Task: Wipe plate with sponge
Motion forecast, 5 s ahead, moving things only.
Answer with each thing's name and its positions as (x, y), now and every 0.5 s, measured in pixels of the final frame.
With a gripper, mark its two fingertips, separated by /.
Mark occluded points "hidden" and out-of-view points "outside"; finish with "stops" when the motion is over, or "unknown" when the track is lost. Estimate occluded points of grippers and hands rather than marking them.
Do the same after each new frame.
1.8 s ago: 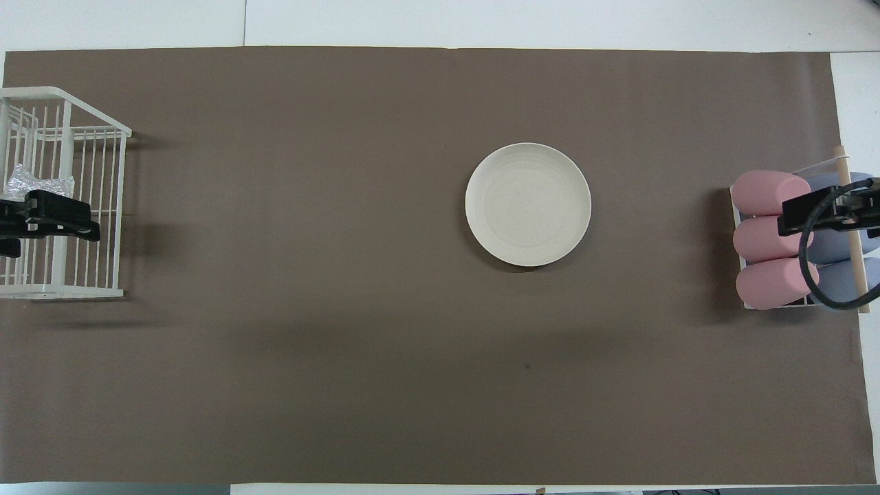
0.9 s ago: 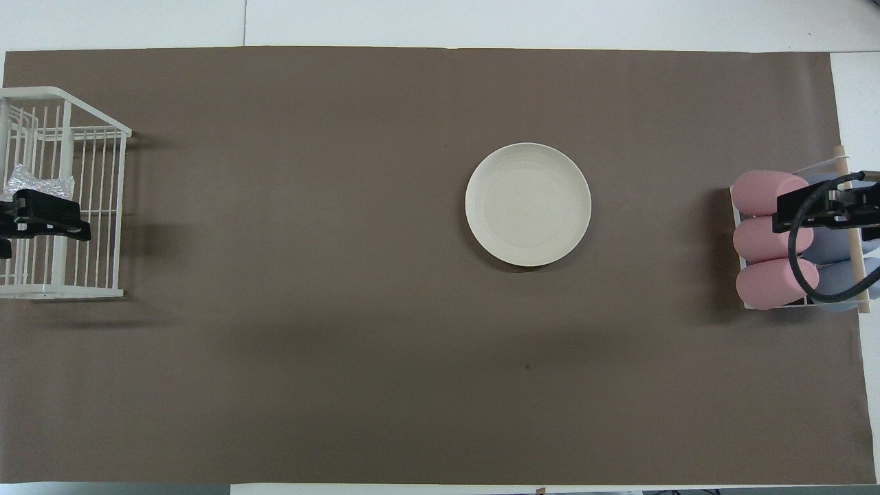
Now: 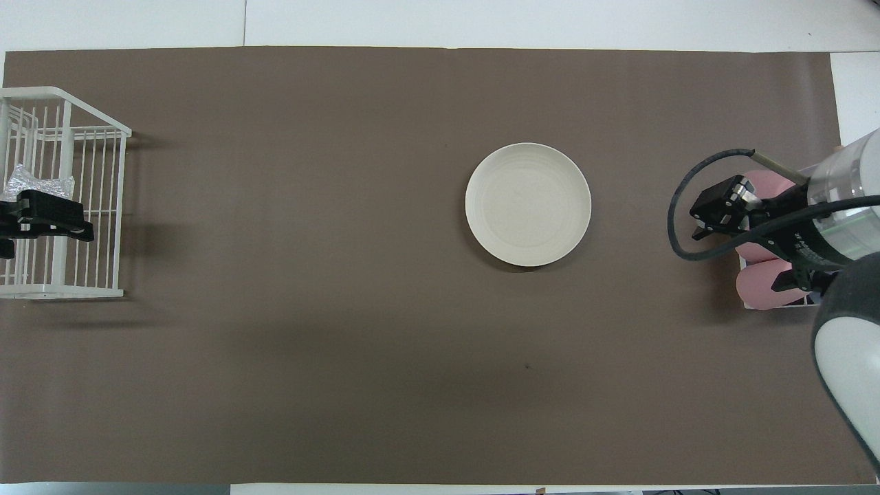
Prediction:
silver mesh sponge: (38, 188) hidden hidden hidden hidden hidden hidden (24, 224) (84, 245) (164, 262) (250, 293)
robot's left gripper: (84, 232)/(9, 249) (105, 237)/(23, 243) (108, 227)/(31, 218) (80, 209)/(8, 190) (78, 196)/(8, 179) (59, 189)/(22, 182) (37, 185)/(34, 184) (22, 192)/(19, 192) (61, 211)/(58, 212) (109, 211)/(109, 214) (221, 272)/(221, 274)
robot's right gripper: (769, 281)/(696, 233) (699, 309)/(653, 236) (699, 312)/(655, 239) (697, 304)/(658, 231) (676, 299)/(645, 224) (618, 323)/(597, 245) (587, 334)/(571, 255) (564, 340)/(548, 262) (521, 332)/(513, 252) (448, 320)/(448, 242) (463, 328)/(462, 246)

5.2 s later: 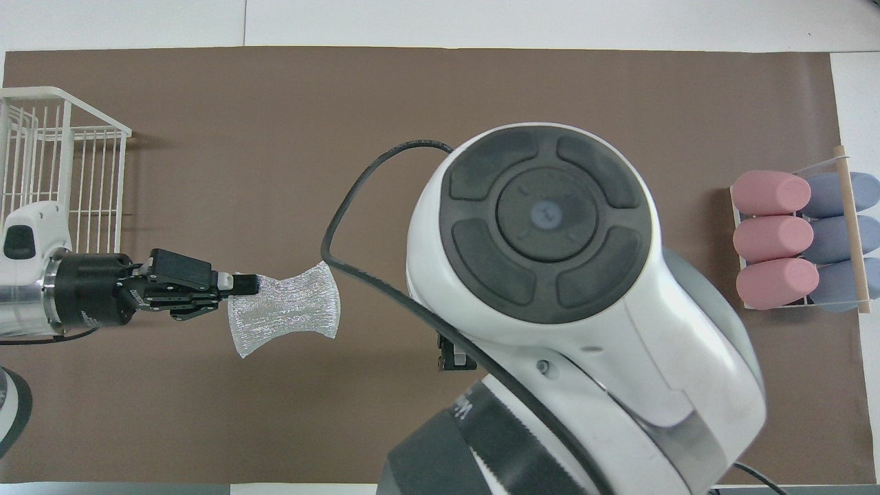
silver mesh sponge: (283, 308) (321, 316) (341, 325) (348, 330) (342, 332) (338, 333) (338, 334) (343, 330) (377, 308) (468, 248) (494, 237)
robot's left gripper: (253, 283)/(253, 284) (295, 295)/(296, 297) (332, 303)/(332, 304) (331, 303)/(332, 304) (331, 303)/(332, 304) (332, 304)/(332, 305) (330, 304)/(331, 305) (326, 307)/(329, 320) (309, 297)/(316, 327) (261, 291)/(257, 319) (234, 300)/(208, 320)
robot's right gripper: (450, 332)/(449, 249) (413, 329)/(414, 253) (378, 374)/(380, 295) (384, 375)/(386, 297) (374, 368)/(374, 320) (375, 343)/(374, 342) (376, 342)/(376, 341) (380, 338)/(379, 337) (410, 310)/(409, 309) (490, 241)/(490, 240) (515, 228)/(515, 228)

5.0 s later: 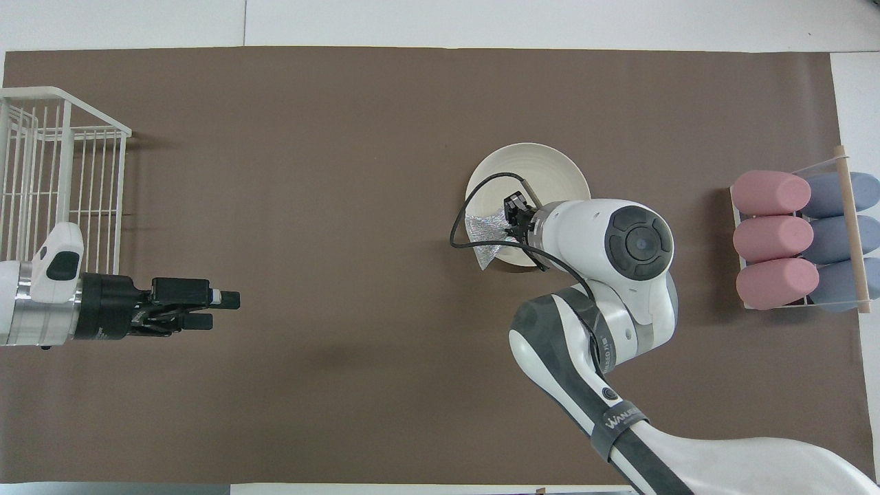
silver mesh sponge: (494, 237) (499, 239) (522, 227) (548, 218) (497, 232) (520, 227) (534, 221) (478, 231) (432, 226) (381, 229) (326, 261)
robot's left gripper: (235, 299)/(210, 320) (213, 300)/(169, 312) (201, 298)/(152, 306) (198, 295)/(148, 303) (198, 294)/(147, 302) (198, 293)/(147, 301) (198, 292)/(147, 301) (198, 291)/(147, 300) (200, 288)/(150, 299) (248, 260)/(222, 287) (252, 245)/(247, 271)
robot's right gripper: (513, 229)/(512, 228) (519, 229)/(519, 228) (535, 218)/(534, 217) (560, 209)/(560, 208) (506, 231)/(506, 230) (549, 212)/(549, 211) (551, 211)/(551, 211) (503, 231)/(503, 231) (483, 209)/(483, 209) (404, 230)/(404, 229) (356, 268)/(356, 268)

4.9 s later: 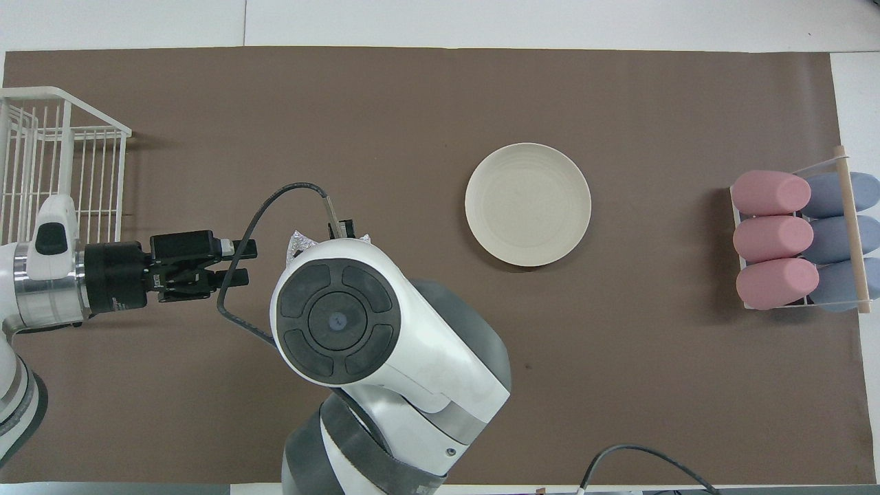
silver mesh sponge: (323, 261) (338, 260) (344, 260) (344, 260) (340, 265) (327, 277) (272, 280) (199, 282) (117, 300) hidden hidden
robot's left gripper: (252, 247)/(245, 273) (285, 251)/(277, 270) (320, 253)/(307, 265) (323, 260)/(323, 261) (321, 260)/(321, 261) (309, 270)/(308, 271) (254, 267)/(252, 268) (187, 262)/(186, 263) (90, 277)/(87, 278) outside (4, 198)/(2, 198)
robot's right gripper: (355, 270)/(354, 269) (371, 267)/(371, 266) (372, 266)/(372, 265) (372, 265)/(372, 264) (383, 267)/(377, 237) (552, 230)/(505, 172) (794, 242)/(713, 208) (845, 242)/(760, 237) (865, 231)/(783, 233) (879, 229)/(799, 235) (876, 235)/(797, 240)

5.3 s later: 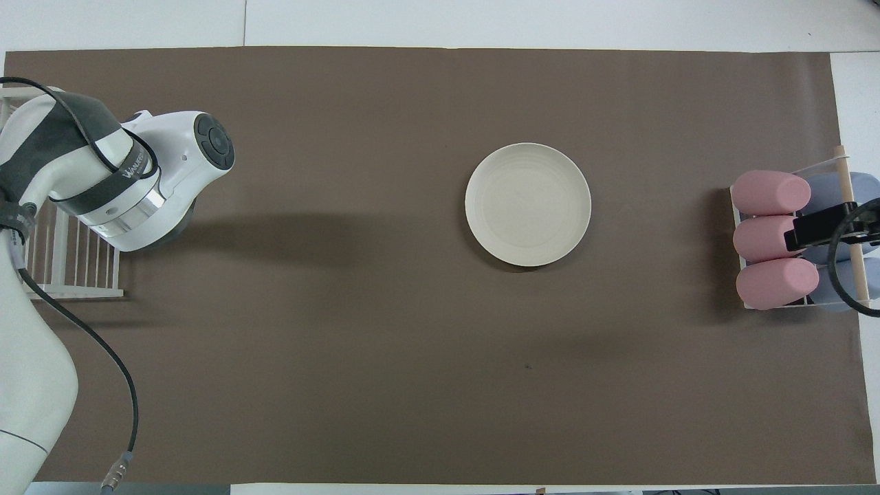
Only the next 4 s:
robot's left gripper: (19, 184)/(17, 184) (36, 181)/(34, 181) (63, 184)/(26, 181) (92, 185)/(25, 185) (84, 184)/(3, 194) (55, 213)/outside (67, 259)/outside (94, 249)/(19, 270) (101, 225)/(24, 244)

